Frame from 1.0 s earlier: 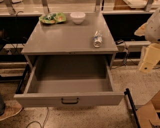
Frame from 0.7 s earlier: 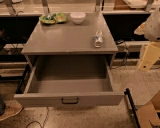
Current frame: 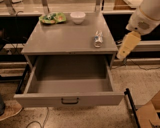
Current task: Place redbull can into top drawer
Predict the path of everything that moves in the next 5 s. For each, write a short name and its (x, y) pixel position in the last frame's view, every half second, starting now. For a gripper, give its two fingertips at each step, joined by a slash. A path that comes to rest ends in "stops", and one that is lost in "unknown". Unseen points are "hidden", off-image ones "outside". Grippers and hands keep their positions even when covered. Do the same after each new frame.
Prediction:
robot gripper: (120, 58)/(126, 27) (112, 52)/(126, 25) (112, 52)/(126, 25) (103, 44)/(122, 24) (93, 38)/(115, 25) (86, 34)/(111, 27) (86, 35)/(112, 30) (88, 36)/(113, 32) (88, 37)/(112, 33) (90, 39)/(103, 36) (90, 40)/(99, 37)

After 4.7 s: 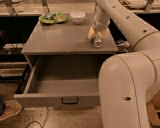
silver and blue Red Bull can: (96, 40) (95, 39) (95, 38) (94, 39) (92, 45) (88, 56) (85, 65) (83, 68) (79, 72) (75, 75) (72, 78)
robot gripper: (90, 40)/(100, 37) (90, 40)/(98, 36) (89, 40)/(96, 36) (89, 41)/(94, 37) (87, 47)/(93, 42) (83, 58)/(89, 53) (80, 68)/(85, 62) (77, 71)/(83, 65) (74, 75)/(79, 69) (71, 78)/(77, 71) (69, 81)/(78, 71)

